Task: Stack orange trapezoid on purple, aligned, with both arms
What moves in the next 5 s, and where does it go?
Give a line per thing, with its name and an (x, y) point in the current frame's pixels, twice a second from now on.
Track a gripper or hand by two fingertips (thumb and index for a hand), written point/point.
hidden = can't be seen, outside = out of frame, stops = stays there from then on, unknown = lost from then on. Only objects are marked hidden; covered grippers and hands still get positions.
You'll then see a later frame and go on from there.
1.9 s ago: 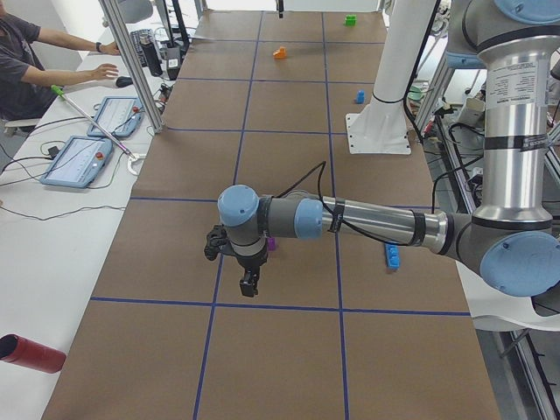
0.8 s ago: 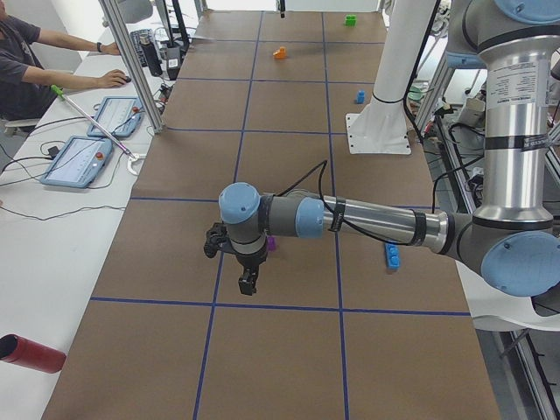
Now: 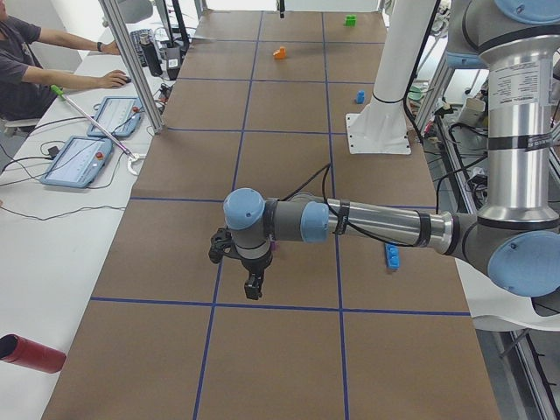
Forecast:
purple trapezoid block: (262, 244) (262, 244) (262, 244) (262, 244) (262, 244) (262, 244) (261, 244) (261, 244) (264, 220) (271, 177) (277, 137)
hand on the right: (120, 54)/(128, 48) (129, 46)/(137, 40) (138, 39)/(145, 33) outside outside outside outside outside outside outside outside
robot's left gripper: (258, 294)/(267, 265) (260, 295)/(268, 266) (261, 289)/(269, 261) (262, 278)/(269, 251) (268, 263)/(271, 239) (267, 252)/(269, 230) (267, 250)/(268, 229) (271, 250)/(272, 231) (270, 242)/(270, 235) (270, 182)/(271, 176) (286, 141)/(286, 136)

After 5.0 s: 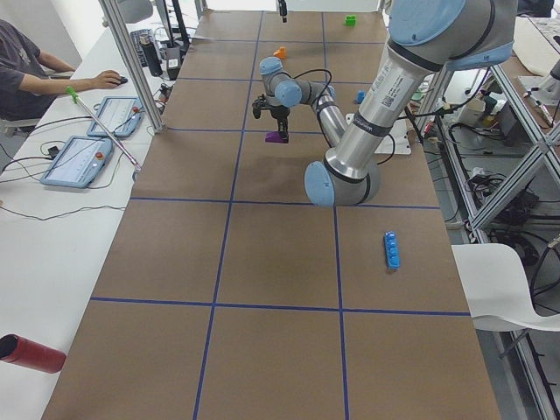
hand on the left: (114, 76)/(122, 78) (114, 76)/(122, 78) (113, 76)/(121, 78) (97, 71)/(105, 75) (81, 67)/(89, 72) (67, 64)/(74, 70) (68, 87)/(77, 98) (62, 87)/(71, 98) (58, 86)/(66, 97) stops
robot's left gripper: (286, 143)/(286, 138) (287, 132)/(287, 128) (287, 133)/(287, 129) (287, 133)/(288, 128) (280, 128)/(281, 117) (278, 123)/(278, 111) (278, 123)/(278, 111) (279, 124)/(279, 112) (279, 124)/(279, 112) (279, 128)/(280, 115) (279, 151)/(282, 136)
robot's right gripper: (284, 22)/(282, 16) (285, 25)/(282, 19) (286, 26)/(283, 19) (286, 27)/(283, 21) (286, 34)/(284, 27) (282, 49)/(281, 41) (282, 54)/(281, 46) (282, 58)/(282, 50) (281, 57)/(281, 53) (273, 62)/(274, 59) (280, 93)/(281, 90)

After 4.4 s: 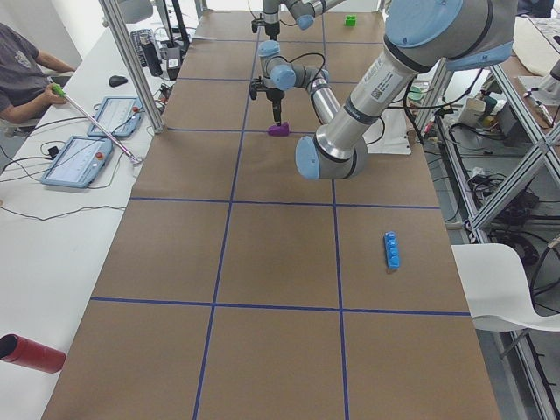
robot's left gripper: (279, 125)/(279, 113) (279, 147)/(282, 132) (278, 163)/(282, 148) stops
robot's right gripper: (274, 58)/(274, 55) (278, 88)/(279, 85) (288, 108)/(289, 105) (287, 121)/(288, 117) (285, 124)/(285, 120) (285, 125)/(285, 121) (285, 126)/(285, 122) (285, 127)/(286, 123) (286, 128)/(286, 123) (287, 128)/(287, 124) (284, 126)/(284, 116)

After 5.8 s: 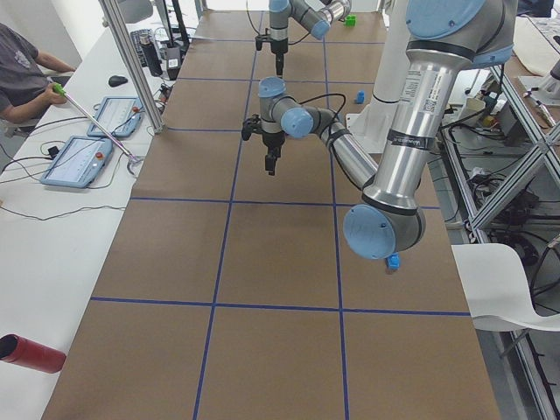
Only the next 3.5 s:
robot's left gripper: (271, 175)/(277, 159) (255, 208)/(265, 188) (242, 256)/(256, 232) (238, 283)/(253, 256) (239, 286)/(253, 259) (240, 288)/(254, 260) (241, 289)/(254, 261) (245, 294)/(257, 265)
robot's right gripper: (279, 81)/(279, 72) (274, 50)/(273, 40) (281, 20)/(279, 11) (288, 10)/(286, 3) stops

